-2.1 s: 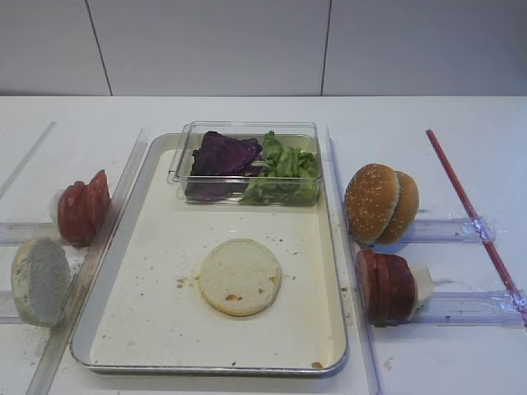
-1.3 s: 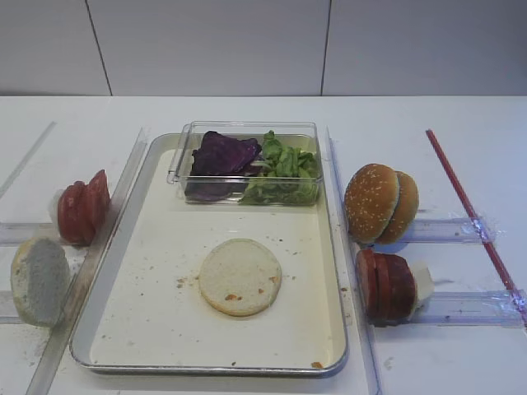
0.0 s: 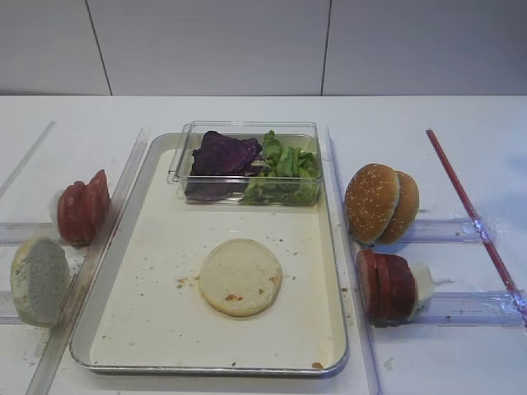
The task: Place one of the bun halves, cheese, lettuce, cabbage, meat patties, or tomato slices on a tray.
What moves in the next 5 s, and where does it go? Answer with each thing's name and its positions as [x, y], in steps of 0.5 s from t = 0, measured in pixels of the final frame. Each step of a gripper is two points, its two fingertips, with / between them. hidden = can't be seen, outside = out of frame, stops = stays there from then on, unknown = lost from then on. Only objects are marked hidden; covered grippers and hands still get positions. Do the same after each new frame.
green lettuce leaf: [286, 160] [286, 160] [286, 160] [286, 160] [286, 160] [286, 161] [286, 165] [286, 167] [287, 168] [286, 159] [285, 133]
robot's right gripper: outside [458, 65]/[496, 69] [310, 80]/[343, 80] [274, 108]/[316, 108] [260, 121]/[299, 123] [269, 144]/[305, 143] [270, 162]/[305, 163] [267, 173]/[296, 174] [280, 174]/[284, 174] [283, 163]/[287, 164] [286, 140]/[290, 140]

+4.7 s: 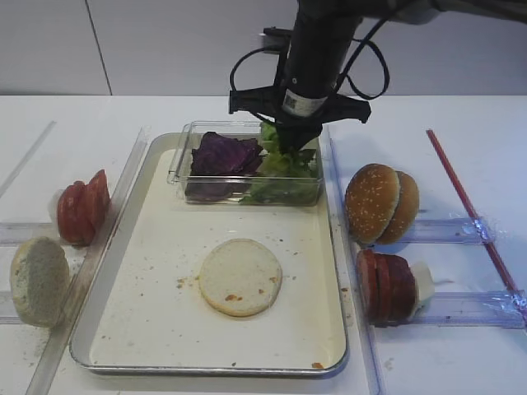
green lettuce leaf: [286, 151] [285, 119] [269, 91] [247, 113] [239, 166] [239, 220] [239, 260] [240, 275] stops
robot's right gripper: [284, 153]/[288, 153] [287, 125]/[292, 126] [275, 82]/[280, 82] [236, 88]/[242, 88] [259, 196]/[265, 195] [244, 226]/[250, 225] [239, 261]/[245, 260] [225, 270]/[255, 264] [220, 272]/[266, 263] [219, 258]/[263, 249] [241, 214]/[277, 210]

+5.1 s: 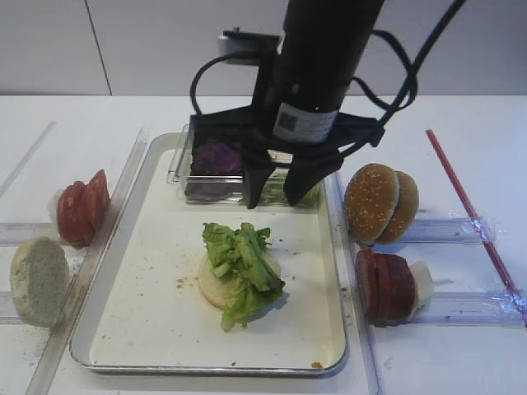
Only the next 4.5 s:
robot's right gripper: [251, 198]/[286, 196] [384, 139]/[421, 141] outside outside outside outside outside outside outside outside

